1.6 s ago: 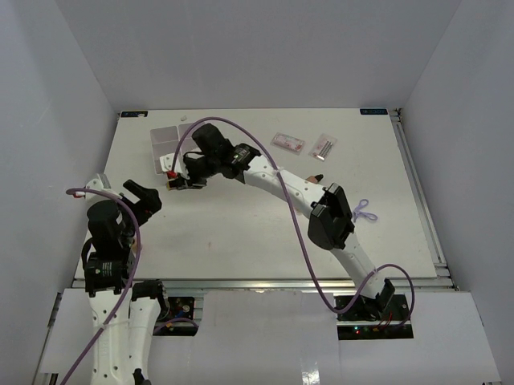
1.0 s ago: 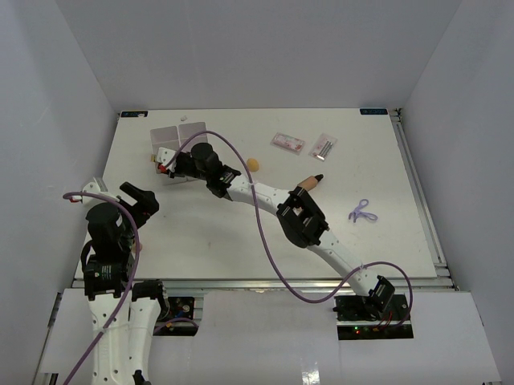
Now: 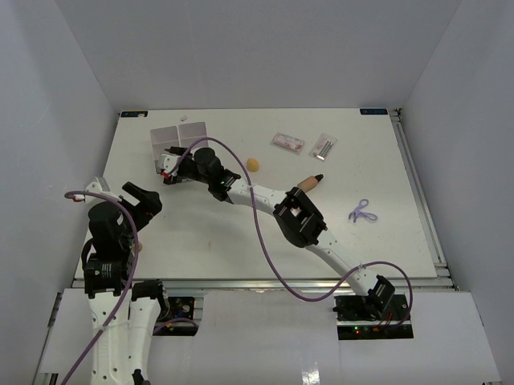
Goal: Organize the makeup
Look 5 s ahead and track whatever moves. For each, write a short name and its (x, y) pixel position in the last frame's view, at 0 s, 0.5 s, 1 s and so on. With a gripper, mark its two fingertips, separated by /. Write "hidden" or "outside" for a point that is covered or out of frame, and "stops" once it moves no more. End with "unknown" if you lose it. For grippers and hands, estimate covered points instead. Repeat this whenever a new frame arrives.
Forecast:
beige makeup sponge: hidden hidden (300, 204) (300, 204) (300, 204) (300, 204) (301, 205) (288, 208) (213, 166) (172, 146) (167, 150)
robot's left gripper: (134, 210)/(155, 192) (148, 210)/(168, 195) (173, 219)/(189, 204) (201, 226)/(218, 215) (251, 205)/(269, 200) (282, 200)/(296, 196) (295, 202)/(304, 199) (289, 205)/(291, 204) (205, 150)/(207, 149) (163, 141)/(165, 140) (160, 148)/(164, 145)
robot's right gripper: (162, 168)/(166, 149) (167, 169)/(169, 142) (258, 220)/(253, 194) (312, 211)/(322, 193) (327, 197)/(341, 184) (332, 194)/(346, 182) stops

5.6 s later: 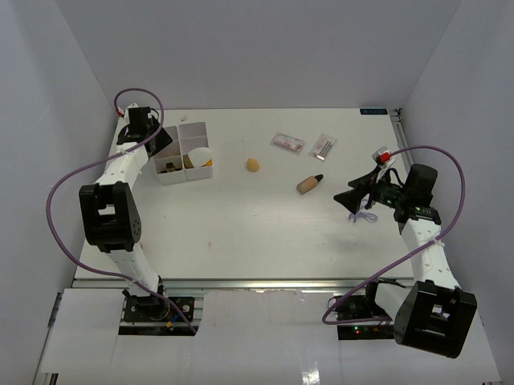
orange makeup sponge: (253, 164) hidden hidden (255, 164) (257, 171) (264, 179) (274, 188) (278, 190) (279, 190) (275, 187) (241, 172)
robot's left gripper: (154, 149)/(166, 141) (166, 151)/(183, 144) (175, 182)/(195, 180) (178, 182)/(198, 182) (187, 183)/(204, 185) (228, 193)/(242, 203) (260, 194)/(273, 203) (273, 192)/(279, 196) (277, 194)/(281, 196) (279, 195)/(279, 196) (260, 188)/(260, 189)
robot's right gripper: (334, 195)/(348, 183) (298, 196)/(309, 179) (251, 181)/(266, 166) (247, 166)/(259, 155) (252, 165)/(254, 163) (269, 170)/(270, 169) (274, 189)/(274, 187) (275, 190)/(275, 188) (276, 190)/(275, 188) (276, 194)/(274, 185) (290, 179)/(296, 164)

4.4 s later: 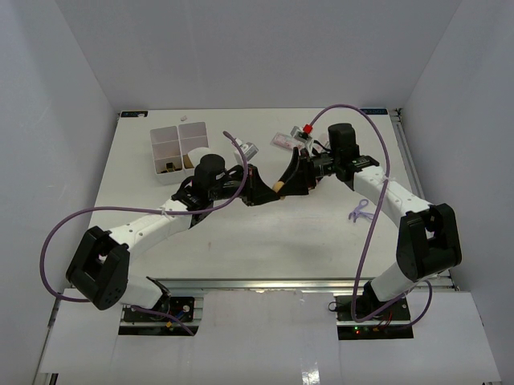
orange makeup sponge: (279, 189) (245, 174) (198, 152) (174, 146) (167, 147) stops
robot's left gripper: (279, 196)/(279, 196) (264, 191)/(265, 191) (188, 146)/(188, 146) (175, 156)/(176, 155) (167, 152)/(167, 152) (174, 153)/(174, 152) (172, 152)/(172, 151) (171, 153)/(171, 146) (171, 150)/(170, 142) (172, 151)/(171, 145) (173, 149)/(173, 149)
robot's right gripper: (276, 193)/(274, 186) (288, 180)/(293, 166) (305, 189)/(313, 172) (307, 190)/(316, 173) (308, 189)/(318, 172) (310, 189)/(319, 172) (311, 188)/(320, 171) stops

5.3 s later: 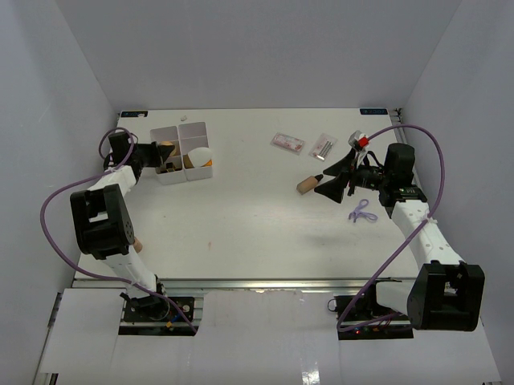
foundation bottle with black cap: (309, 184) (309, 184) (309, 184) (309, 184) (309, 184) (309, 184) (309, 184) (306, 183) (267, 165) (228, 145) hidden
robot's left gripper: (173, 147)/(173, 146) (173, 146)/(173, 144) (175, 140)/(175, 132) (168, 149)/(178, 141) (187, 177)/(203, 180) (203, 190)/(217, 195) (204, 191)/(218, 197) (203, 190)/(217, 196) (187, 181)/(207, 187) (165, 179)/(189, 180) (159, 180)/(184, 179)
robot's right gripper: (314, 187)/(324, 171) (318, 185)/(327, 169) (318, 186)/(328, 170) (319, 198)/(326, 176) (330, 207)/(327, 181) (314, 202)/(305, 179) (311, 190)/(304, 170) (311, 185)/(308, 177) (272, 164)/(270, 155) (209, 145)/(209, 135) (202, 141)/(204, 131)

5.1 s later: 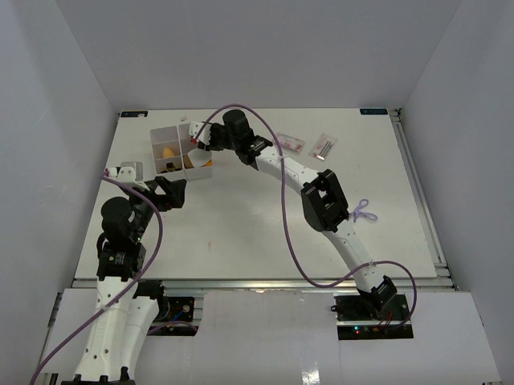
robot's left gripper: (159, 180)/(184, 179) (158, 179)/(184, 179) (158, 179)/(184, 179) (158, 179)/(184, 179) (159, 180)/(184, 179) (163, 196)/(183, 184) (144, 243)/(158, 219) (126, 250)/(140, 226) (123, 246)/(136, 223) (127, 247)/(139, 226) (131, 245)/(140, 230)
robot's right gripper: (201, 140)/(202, 130) (197, 139)/(198, 130) (198, 143)/(199, 134) (198, 145)/(199, 130) (199, 142)/(201, 126) (249, 172)/(248, 149) (260, 219)/(259, 201) (275, 227)/(269, 207) (285, 234)/(277, 214) (287, 231)/(279, 211) (288, 229)/(280, 209)

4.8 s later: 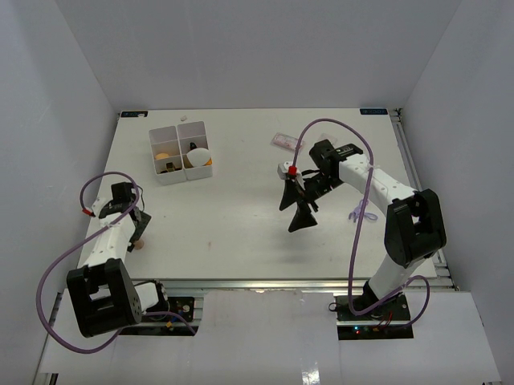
foundation bottle with grey cap: (136, 241) (138, 238) (152, 202) (173, 152) (184, 143) (185, 141) (186, 142) hidden hidden hidden hidden
robot's left gripper: (130, 246)/(141, 228) (133, 242)/(140, 232) (149, 210)/(155, 200) (167, 150)/(176, 143) (177, 143)/(186, 137) (180, 142)/(189, 136) stops
robot's right gripper: (288, 230)/(280, 209) (288, 230)/(280, 209) (290, 229)/(283, 208) (291, 234)/(285, 213) (292, 235)/(286, 213) (293, 233)/(288, 211) stops

